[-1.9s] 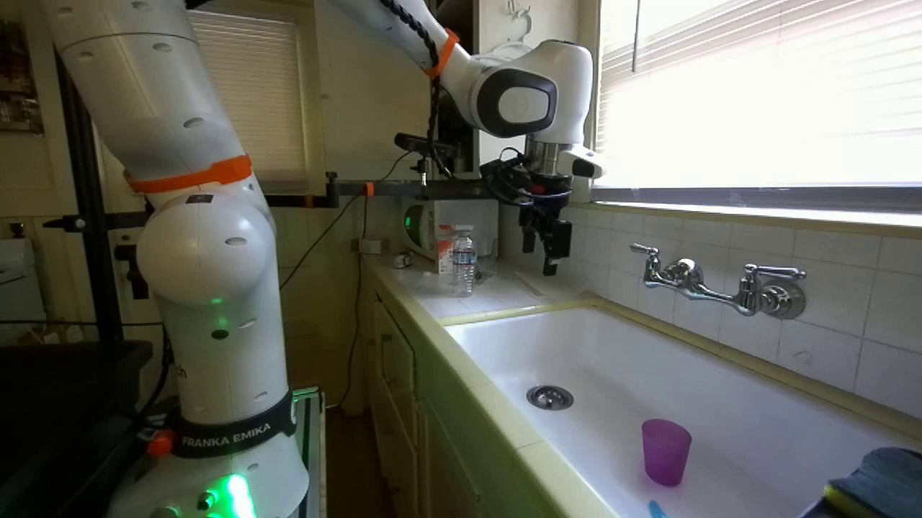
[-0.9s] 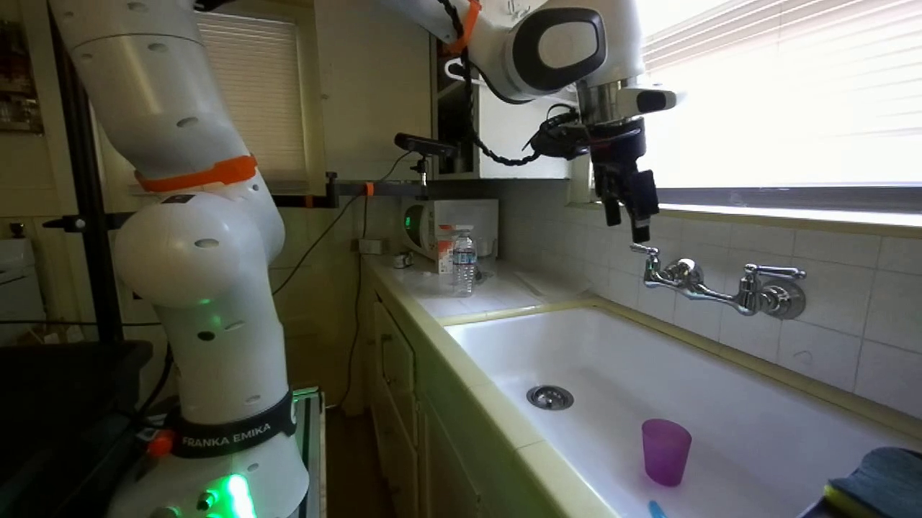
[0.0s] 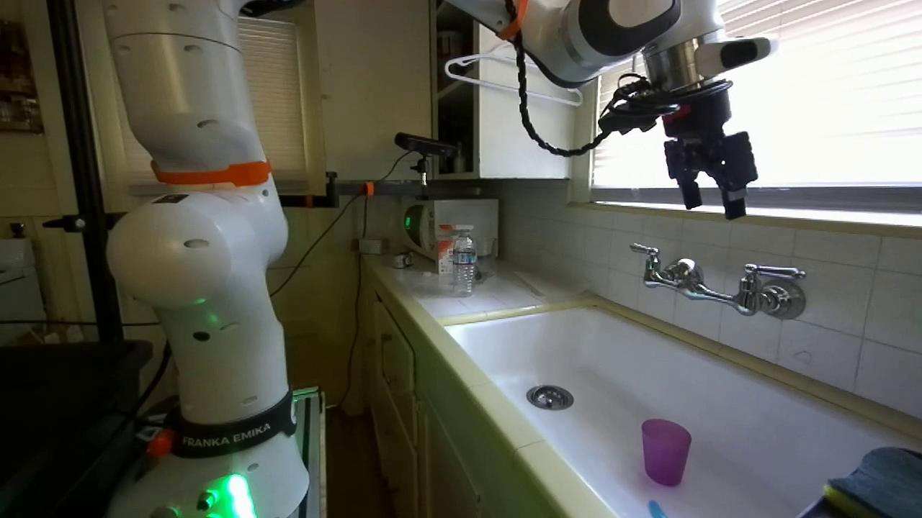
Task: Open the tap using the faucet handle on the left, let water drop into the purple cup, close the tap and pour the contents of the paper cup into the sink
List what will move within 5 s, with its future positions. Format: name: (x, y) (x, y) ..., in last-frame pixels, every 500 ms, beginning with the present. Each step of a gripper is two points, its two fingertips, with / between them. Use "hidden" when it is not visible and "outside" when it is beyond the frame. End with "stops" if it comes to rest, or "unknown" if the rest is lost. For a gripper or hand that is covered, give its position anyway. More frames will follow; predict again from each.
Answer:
gripper: (736, 218)/(695, 209) (755, 212)/(713, 204) (821, 219)/(767, 211) (858, 235)/(792, 230) (859, 250)/(790, 244) (868, 264)/(798, 256) (871, 275)/(801, 266) (867, 277)/(797, 268) (869, 277)/(799, 267) (872, 288)/(802, 276) (871, 290)/(801, 279)

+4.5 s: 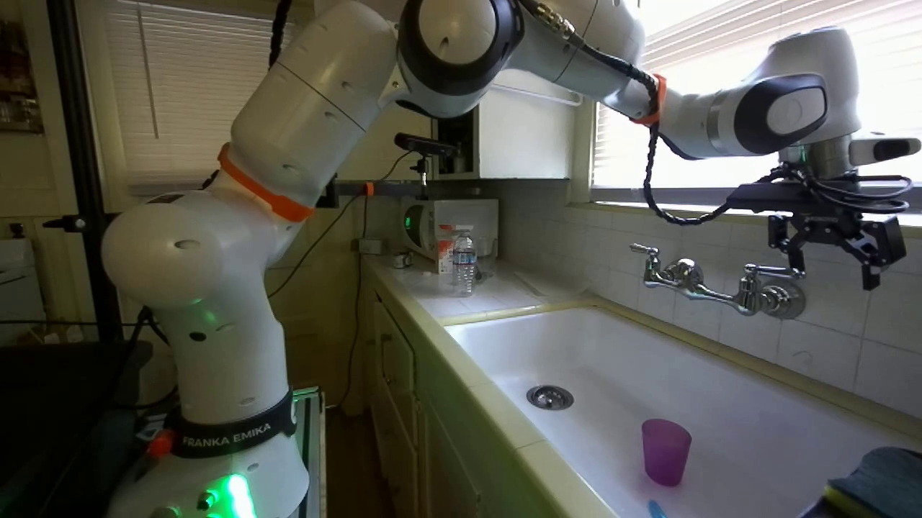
gripper: (871, 287)/(802, 276) (871, 290)/(801, 279) (871, 288)/(800, 280) (868, 289)/(797, 281) (868, 290)/(798, 281) (868, 290)/(798, 281) (875, 288)/(804, 280) (896, 274)/(819, 268) (874, 272)/(800, 266) (843, 279)/(775, 272) (847, 288)/(778, 279)

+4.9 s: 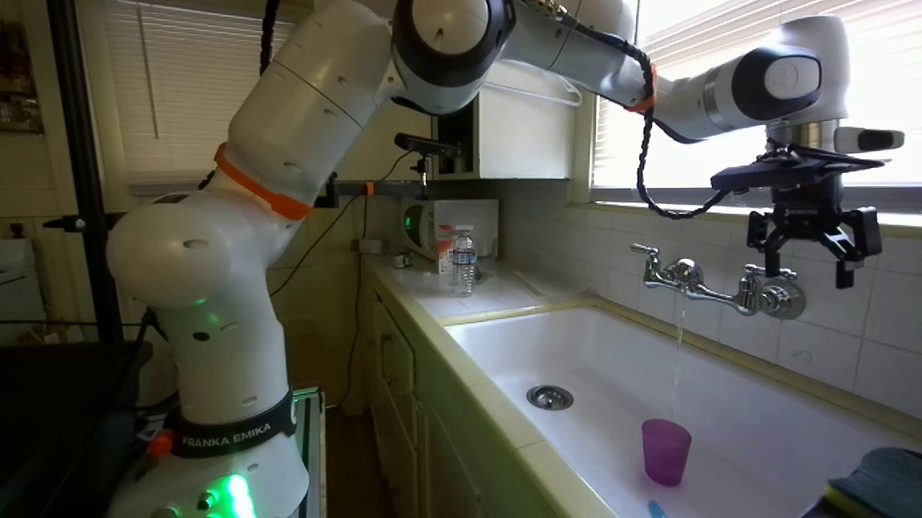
gripper: (845, 288)/(777, 278) (850, 294)/(783, 282) (846, 302)/(783, 284) (839, 301)/(777, 284) (823, 304)/(762, 285) (770, 327)/(718, 303) (707, 367)/(665, 339) (714, 364)/(670, 338) (730, 397)/(678, 368) (730, 428)/(675, 395) (727, 452)/(673, 416)

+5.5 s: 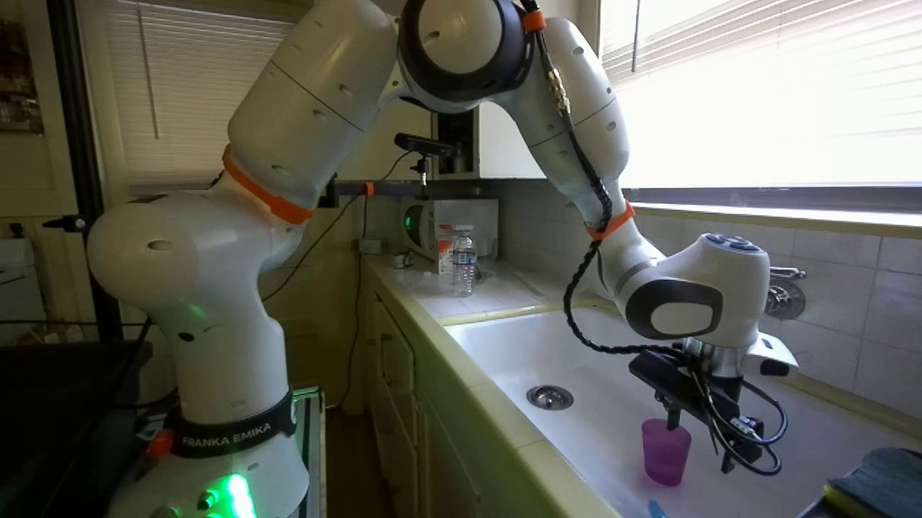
purple plastic cup: (666, 450) (666, 450) (671, 451) (678, 452) (691, 457) (704, 462) (726, 461) (747, 460) (767, 457) (781, 445) (796, 433)
gripper: (725, 467)/(673, 429) (712, 471)/(682, 448) (719, 475)/(682, 447) (705, 465)/(699, 461) (712, 460)/(710, 458) (729, 462)/(726, 460) (744, 449)/(740, 448) (774, 439)/(770, 439) (795, 432)/(791, 433) (810, 419)/(806, 420) (820, 402)/(816, 403)

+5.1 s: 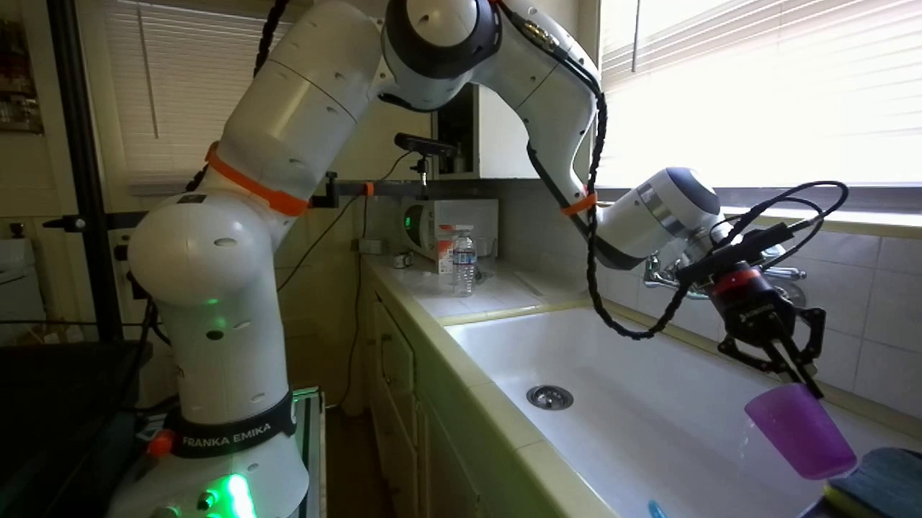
purple plastic cup: (800, 430) (804, 414) (805, 401) (806, 386) (809, 364) (808, 346) (808, 325) (808, 302) (810, 288) (808, 274) (802, 269)
gripper: (821, 397)/(817, 398) (822, 379)/(818, 381) (823, 366)/(819, 368) (821, 352)/(817, 354) (821, 332)/(818, 334) (819, 314)/(815, 316) (814, 293)/(811, 295) (812, 274)/(809, 276) (810, 264)/(808, 266) (806, 252)/(803, 254) (801, 247)/(798, 248)

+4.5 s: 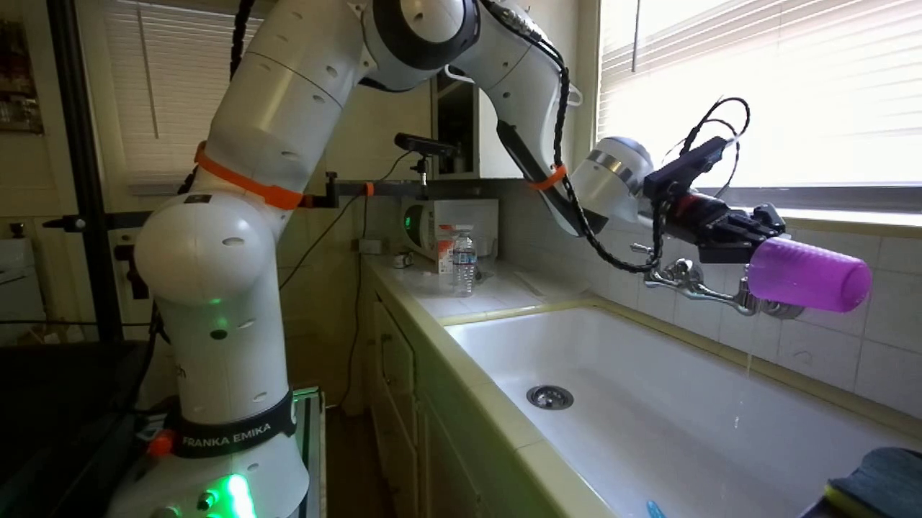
purple plastic cup: (808, 275) (803, 269) (797, 274) (780, 298) (766, 319) (742, 341) (721, 357) (711, 376) (704, 397) (698, 417) (707, 452)
gripper: (807, 253)/(804, 255) (801, 247)/(798, 249) (799, 248)/(796, 249) (786, 271)/(783, 273) (779, 290)/(776, 292) (762, 313)/(759, 315) (745, 331)/(741, 332) (731, 354)/(727, 354) (726, 388)/(723, 387) (724, 416)/(720, 415) (733, 456)/(730, 454)

